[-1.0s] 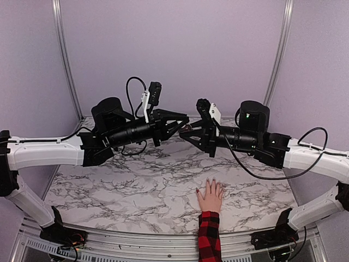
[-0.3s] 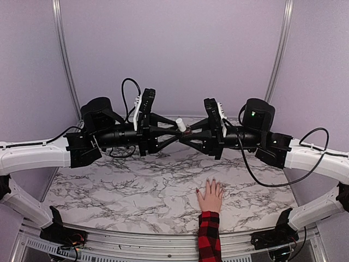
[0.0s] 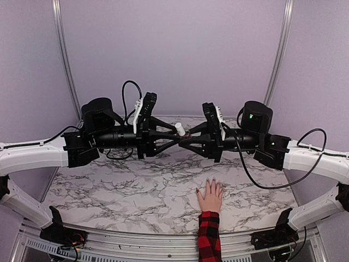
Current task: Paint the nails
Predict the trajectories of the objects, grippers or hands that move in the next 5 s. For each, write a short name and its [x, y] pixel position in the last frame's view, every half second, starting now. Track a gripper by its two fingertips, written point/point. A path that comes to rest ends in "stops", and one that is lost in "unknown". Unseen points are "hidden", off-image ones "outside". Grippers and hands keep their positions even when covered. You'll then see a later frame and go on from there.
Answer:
nail polish bottle with white cap: [183, 132] [181, 135] [180, 137] [175, 141] [167, 148] [162, 154] [162, 162] [161, 168] stops
robot's left gripper: [177, 130]/[179, 139] [177, 130]/[179, 138] [177, 130]/[179, 137] [177, 130]/[178, 134] [165, 135]/[167, 137] [159, 149]/[161, 150] [160, 158]/[163, 159] [159, 163]/[162, 164] [159, 165]/[164, 167] [155, 154]/[169, 160] [137, 121]/[155, 123]
robot's right gripper: [179, 144]/[179, 138] [177, 147]/[177, 141] [176, 149]/[176, 143] [176, 152]/[176, 141] [186, 158]/[191, 136] [192, 150]/[201, 132] [192, 149]/[201, 131] [192, 149]/[201, 131] [192, 149]/[201, 131] [193, 151]/[202, 132] [211, 134]/[221, 124]

